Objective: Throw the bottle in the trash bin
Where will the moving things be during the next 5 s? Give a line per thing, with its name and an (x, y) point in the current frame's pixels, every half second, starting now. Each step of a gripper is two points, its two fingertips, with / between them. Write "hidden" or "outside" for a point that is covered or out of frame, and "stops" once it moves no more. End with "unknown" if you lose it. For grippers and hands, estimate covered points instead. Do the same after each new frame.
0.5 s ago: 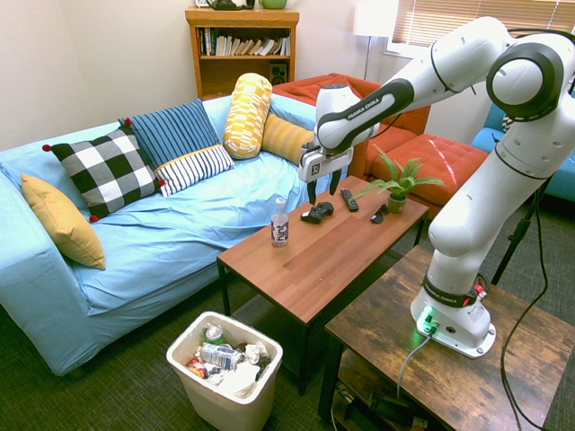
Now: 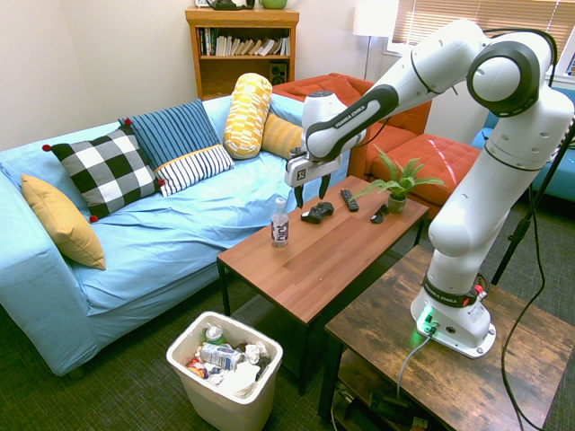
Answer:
clear plastic water bottle: (279, 224) (279, 224) (279, 224) (279, 224) (279, 224) (275, 229) (251, 254) (228, 280) (212, 300) (212, 304) (208, 310)
robot gripper: (300, 207)/(321, 198) (288, 210)/(309, 201) (277, 212)/(298, 205) (269, 214)/(290, 206) (272, 211)/(288, 206) (270, 215)/(281, 211) (246, 242)/(257, 236) (222, 269)/(232, 261) (205, 290)/(216, 280) (205, 291)/(219, 280) (201, 293)/(222, 277)

